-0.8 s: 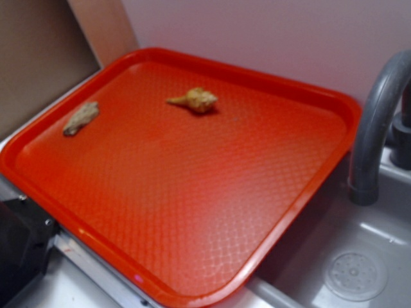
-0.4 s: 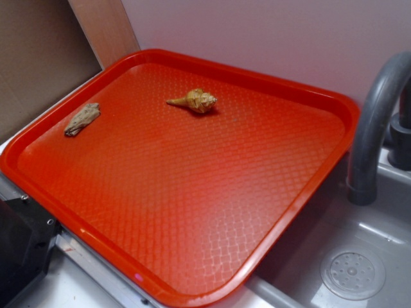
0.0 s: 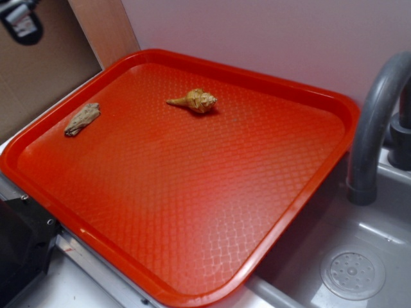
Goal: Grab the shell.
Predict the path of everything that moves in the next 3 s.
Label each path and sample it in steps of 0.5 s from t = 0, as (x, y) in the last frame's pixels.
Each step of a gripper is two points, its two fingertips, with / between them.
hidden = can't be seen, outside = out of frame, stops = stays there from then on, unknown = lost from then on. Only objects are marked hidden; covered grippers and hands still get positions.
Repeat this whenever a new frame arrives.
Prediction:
tan spiral seashell: (196, 100) (196, 100) (196, 100) (197, 100) (183, 90) (147, 65) (126, 49)
black robot gripper: (30, 41)/(51, 0) (104, 74)/(121, 30) (162, 106)/(179, 59) (190, 130)/(212, 81) (188, 120)/(205, 79) (163, 92)/(172, 62) (149, 75)/(153, 51)

